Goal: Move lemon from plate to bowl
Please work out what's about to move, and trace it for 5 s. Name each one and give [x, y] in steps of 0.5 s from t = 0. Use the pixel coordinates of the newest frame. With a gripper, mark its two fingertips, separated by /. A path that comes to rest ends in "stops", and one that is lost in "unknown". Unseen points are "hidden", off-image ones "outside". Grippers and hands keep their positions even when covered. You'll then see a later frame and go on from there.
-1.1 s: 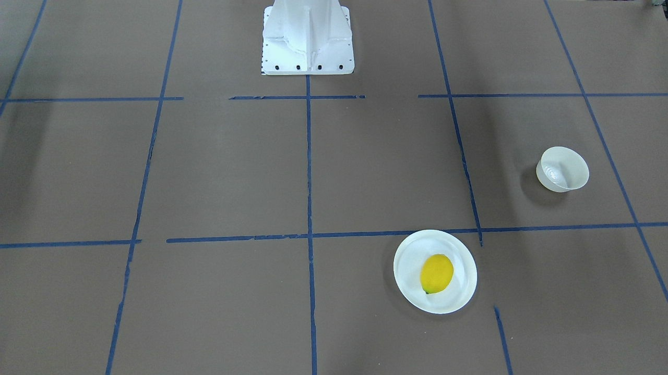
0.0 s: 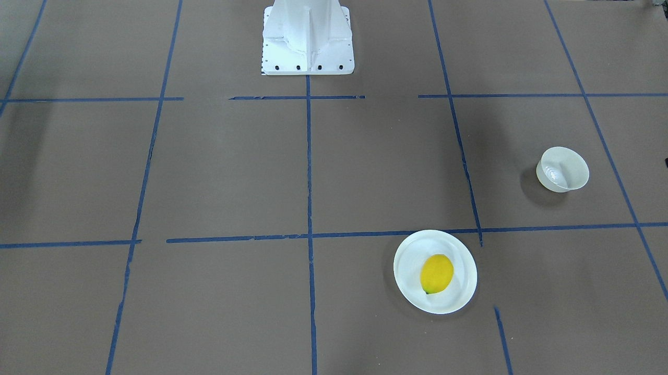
yellow lemon: [436, 274] [436, 274] [436, 274] [436, 274] [436, 274] [436, 274] [453, 276] [485, 257] [544, 196] [553, 186] [562, 176]
black robot gripper: outside outside [469, 233]/[511, 236] [441, 253]/[484, 256] [418, 270]/[460, 274] [418, 273]/[457, 277] [436, 272]/[473, 276] [468, 252]/[504, 254] [526, 193]/[562, 193] [538, 179]/[573, 179] [550, 165]/[585, 165]

